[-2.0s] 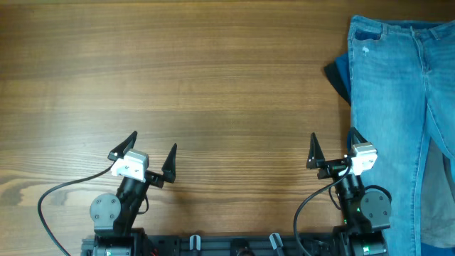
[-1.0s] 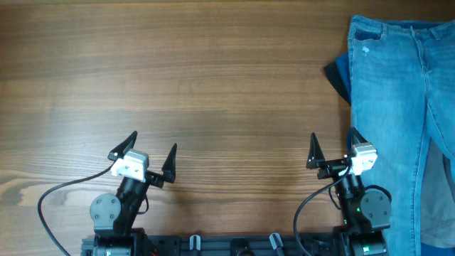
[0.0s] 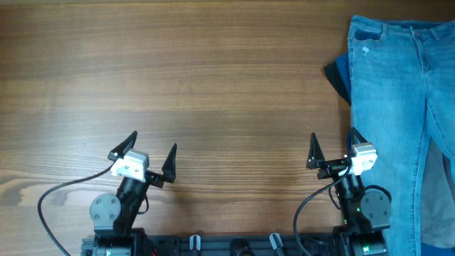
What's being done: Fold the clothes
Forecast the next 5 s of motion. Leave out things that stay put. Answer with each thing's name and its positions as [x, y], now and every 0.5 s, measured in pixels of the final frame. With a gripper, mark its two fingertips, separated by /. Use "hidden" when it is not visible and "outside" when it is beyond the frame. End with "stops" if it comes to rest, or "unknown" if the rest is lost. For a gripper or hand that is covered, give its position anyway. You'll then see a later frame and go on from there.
light blue jeans: [405, 122] [405, 122] [405, 122] [405, 122] [405, 122] [405, 122] [405, 122] [405, 123] [406, 124] [255, 134] [247, 134]
grey garment: [418, 167] [418, 167] [418, 167] [418, 167] [418, 167] [418, 167] [418, 167] [418, 167] [418, 167] [284, 124] [279, 126]
robot's left gripper: [137, 133]/[173, 144] [137, 133]/[173, 144] [137, 133]/[173, 144] [137, 133]/[173, 144] [139, 133]/[174, 144] [126, 94]/[164, 97] [132, 77]/[167, 73] [145, 90]/[175, 82] [146, 90]/[176, 81] [41, 85]/[80, 68] [119, 89]/[135, 84]
robot's right gripper: [310, 137]/[348, 131] [310, 137]/[348, 131] [310, 137]/[348, 131] [310, 137]/[348, 131] [303, 139]/[336, 130] [303, 73]/[341, 68] [349, 13]/[376, 28] [350, 51]/[368, 60] [370, 56]/[371, 57] [153, 124]/[174, 106] [296, 40]/[324, 47]

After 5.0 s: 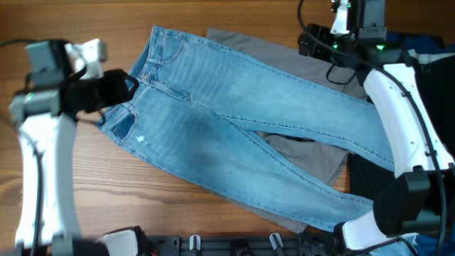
light blue jeans: [247, 134] [247, 134] [247, 137] [247, 137] [244, 143] [235, 141] [216, 127] [212, 122] [213, 122] [210, 124] [195, 125]
grey garment: [279, 126] [279, 126] [279, 128] [279, 129] [270, 135] [257, 135] [358, 85] [402, 69] [409, 68] stops
robot's left gripper: [119, 89]/[135, 84] [126, 85]/[154, 80] [137, 101]/[146, 98] [131, 94]/[150, 89] [133, 113]/[134, 112] [127, 109]/[129, 108] [111, 110]/[112, 109] [96, 113]/[105, 109] [102, 114]/[108, 112] [77, 108]/[93, 100] [135, 107]/[135, 106]
robot's right gripper: [296, 40]/[324, 47] [296, 53]/[325, 62] [296, 51]/[325, 60] [296, 53]/[325, 62] [304, 42]/[332, 47] [278, 75]/[293, 64] [373, 20]/[373, 20] outside [323, 58]/[332, 62] [297, 57]/[317, 66] [293, 62]/[312, 70]

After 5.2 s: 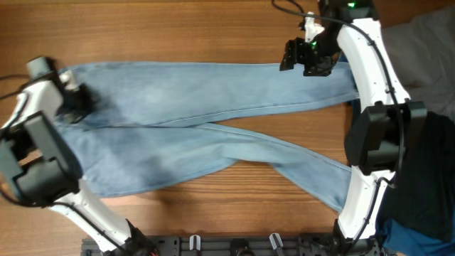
light blue jeans: [186, 125] [139, 138] [139, 139] [148, 133] [148, 133] [150, 127] [153, 120] [154, 117] stops
robot's left gripper: [96, 109]/[96, 108] [41, 134]/[46, 125] [44, 124]/[57, 112] [50, 135]/[65, 121] [44, 206]/[44, 206] [44, 143]/[47, 136] [18, 199]/[20, 186] [24, 198]/[25, 196] [23, 204]/[26, 192] [23, 193]/[23, 192] [21, 190]/[21, 190]
robot's right gripper: [280, 69]/[303, 74] [293, 119]/[318, 120] [299, 154]/[301, 155] [306, 69]/[332, 75] [280, 70]/[302, 75] [281, 68]/[301, 73] [281, 77]/[303, 84] [314, 79]/[336, 93] [329, 94]/[349, 111] [331, 96]/[354, 115] [324, 134]/[327, 136]

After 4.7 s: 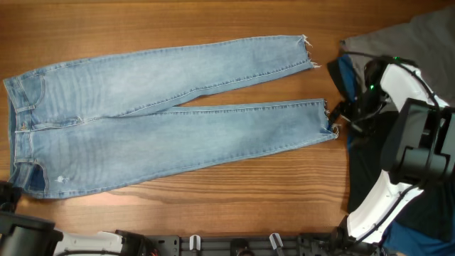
light blue jeans: [156, 115] [156, 114] [146, 112] [144, 105] [143, 106] [142, 107] [142, 107] [142, 107] [143, 106] [145, 104] [147, 101]
robot's left gripper: [20, 190]/[20, 190] [23, 191]/[23, 190] outside outside outside outside outside/[22, 115] [17, 138]/[27, 123] [70, 107]/[84, 96] [82, 109]/[99, 99] [89, 124]/[105, 116]
robot's right gripper: [328, 129]/[347, 144] [327, 130]/[328, 130] [338, 35]/[338, 35] [309, 33]/[309, 34] [305, 45]/[305, 46] [290, 51]/[312, 60] [273, 63]/[298, 67] [273, 64]/[297, 67] [223, 94]/[245, 103] [220, 57]/[224, 59] [173, 122]/[197, 118]

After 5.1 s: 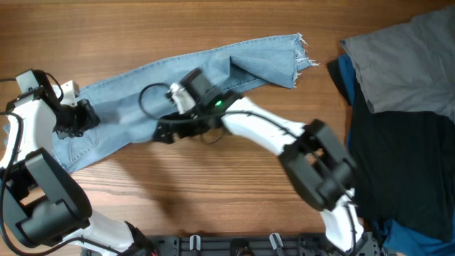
light blue jeans: [148, 101] [148, 101] [148, 101] [146, 101] [146, 101] [162, 92] [166, 91] stops
robot's left gripper: [91, 124]/[99, 120] [84, 124]/[84, 124] [76, 129]/[89, 122] [75, 129]/[89, 122] [76, 130]/[89, 122] [75, 130]/[90, 122] [73, 131]/[91, 121] [75, 134]/[94, 123] [77, 139]/[98, 128] stops
robot's right gripper: [153, 137]/[177, 130] [137, 130]/[138, 130] [149, 120]/[165, 126] [147, 138]/[161, 141] [137, 136]/[140, 137] [135, 118]/[142, 121] [141, 119]/[144, 118] [150, 126]/[161, 123] [147, 110]/[163, 107] [273, 50]/[302, 45] [287, 73]/[305, 78]

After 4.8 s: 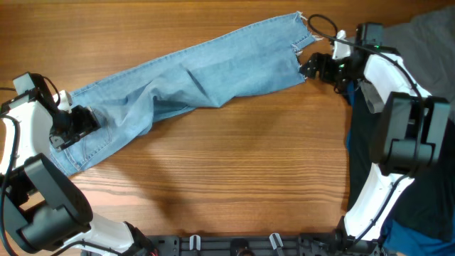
light blue jeans: [167, 91] [166, 91] [168, 94] [169, 96] [162, 95] [155, 93] [150, 92] [146, 84] [142, 75] [145, 85] [147, 93]
robot's left gripper: [76, 140]/[99, 127] [76, 143]/[100, 129] [63, 149]/[83, 132] [23, 152]/[45, 130] [44, 129]/[44, 128] [24, 122]/[24, 122] [27, 127]/[27, 127] [27, 127]/[27, 127] outside [11, 138]/[24, 121] [12, 135]/[24, 117]
robot's right gripper: [300, 70]/[320, 77] [291, 76]/[291, 76] outside [282, 42]/[293, 46] [248, 73]/[265, 73] [268, 52]/[288, 53] [287, 34]/[302, 35] [287, 35]/[288, 35] outside [284, 34]/[301, 36] [299, 31]/[320, 35]

